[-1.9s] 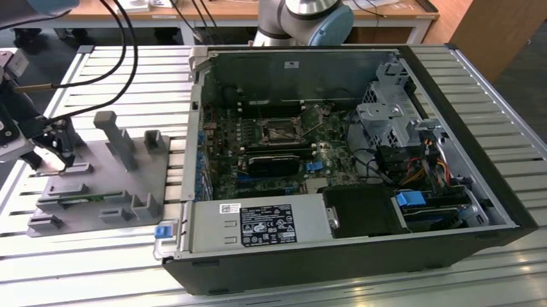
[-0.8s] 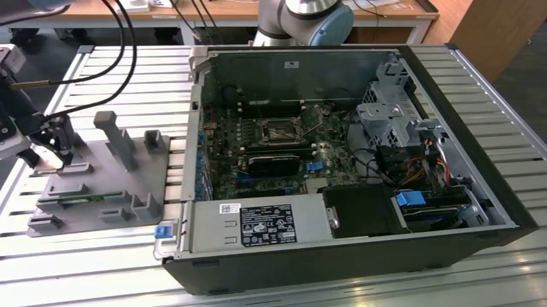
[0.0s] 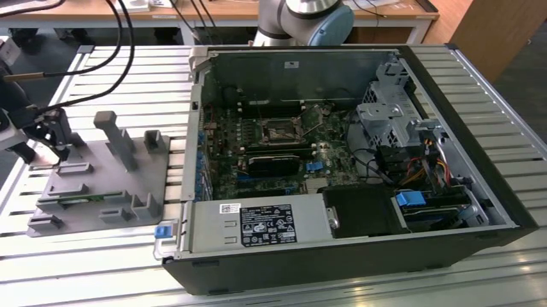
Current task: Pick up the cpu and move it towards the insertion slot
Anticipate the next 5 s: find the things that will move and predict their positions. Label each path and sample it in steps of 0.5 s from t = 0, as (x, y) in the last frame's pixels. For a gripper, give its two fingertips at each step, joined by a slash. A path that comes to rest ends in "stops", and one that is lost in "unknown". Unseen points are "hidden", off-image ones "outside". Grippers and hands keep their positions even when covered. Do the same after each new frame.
silver square CPU: (44, 158) (41, 154) (38, 151) (36, 149) (34, 148) (33, 146) (31, 144) (30, 142) (28, 140) (25, 139) (23, 138)
gripper: (63, 156)/(34, 159) (59, 153)/(30, 155) (56, 150)/(27, 152) (54, 148)/(25, 150) (53, 146)/(23, 148) (51, 144)/(21, 146) (50, 142)/(19, 145) (48, 141)/(17, 143) (47, 139)/(16, 142) (45, 137)/(14, 140) (44, 136)/(12, 138)

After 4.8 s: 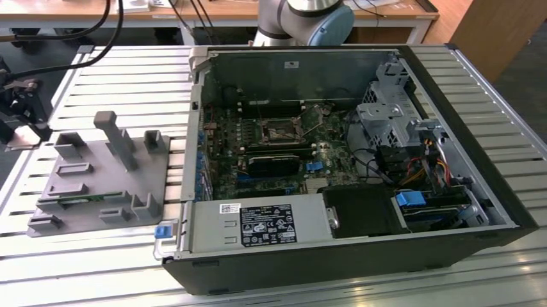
silver square CPU: (24, 138) (22, 137) (21, 135) (20, 134) (19, 132) (18, 131) (16, 129) (15, 128) (13, 126) (12, 125) (10, 123)
gripper: (44, 136)/(13, 139) (43, 134)/(11, 137) (41, 133)/(9, 135) (40, 132)/(8, 134) (39, 130)/(7, 133) (38, 129)/(5, 131) (36, 127)/(4, 130) (35, 126)/(2, 128) (34, 124)/(0, 127) stops

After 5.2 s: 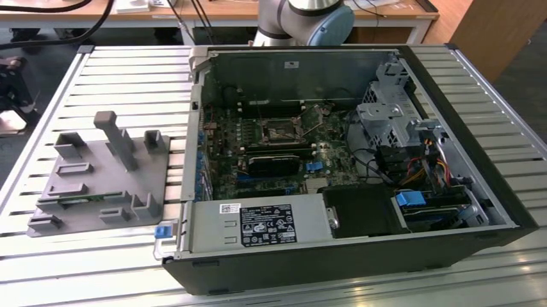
silver square CPU: (9, 123) (8, 121) (5, 119) (2, 115) (1, 112) (0, 108) (0, 104) hidden hidden hidden hidden
gripper: (31, 121)/outside (30, 120)/outside (27, 117)/outside (25, 114)/outside (21, 110)/outside (17, 106)/outside (12, 100)/outside (6, 94)/outside (1, 88)/outside (3, 86)/outside (9, 86)/outside

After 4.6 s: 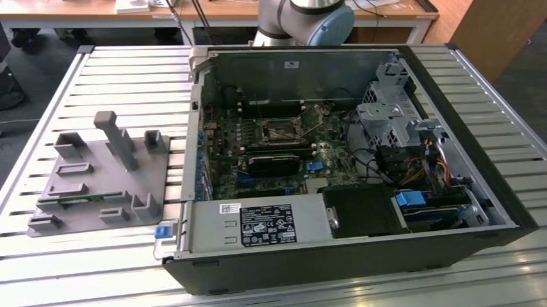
silver square CPU: hidden hidden hidden hidden (3, 86) (5, 86) (9, 86) (13, 86) (17, 86) (21, 86) (25, 86)
gripper: (4, 86)/outside (11, 86)/outside (15, 85)/outside (20, 85)/outside (25, 85)/outside (29, 85)/outside (33, 85)/outside (37, 85)/outside (41, 85)/(3, 87) (45, 85)/(8, 87) (49, 85)/(12, 87)

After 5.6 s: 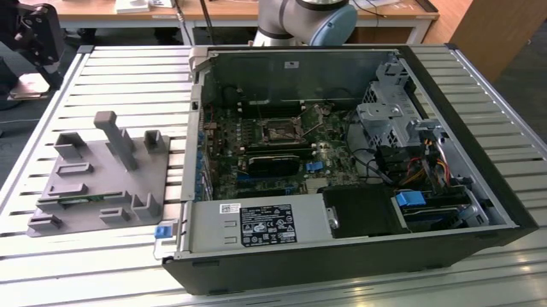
silver square CPU: (30, 86) (33, 86) (37, 86) (40, 86) (43, 85) (46, 85) (49, 85) (51, 85) (54, 85) (57, 85) (60, 85)
gripper: (54, 84)/(17, 86) (57, 84)/(20, 86) (61, 84)/(23, 86) (63, 84)/(26, 86) (66, 84)/(29, 86) (69, 84)/(32, 86) (71, 84)/(34, 86) (74, 84)/(37, 86) (77, 84)/(40, 86) (79, 84)/(43, 86) (82, 84)/(45, 86)

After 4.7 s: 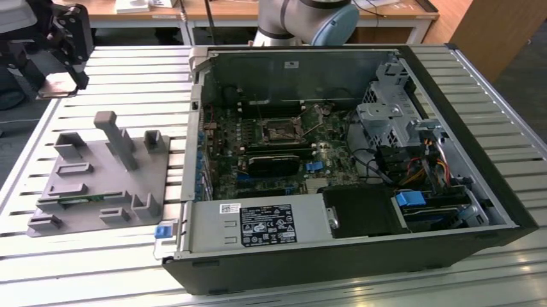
silver square CPU: (58, 85) (61, 85) (64, 85) (66, 85) (68, 85) (71, 85) (72, 85) (74, 85) (77, 85) (80, 85) (84, 85)
gripper: (80, 84)/(44, 86) (83, 84)/(46, 86) (86, 83)/(49, 85) (88, 83)/(51, 85) (90, 83)/(54, 85) (92, 83)/(56, 85) (94, 83)/(58, 85) (96, 83)/(60, 85) (98, 83)/(62, 85) (101, 83)/(65, 85) (104, 83)/(68, 85)

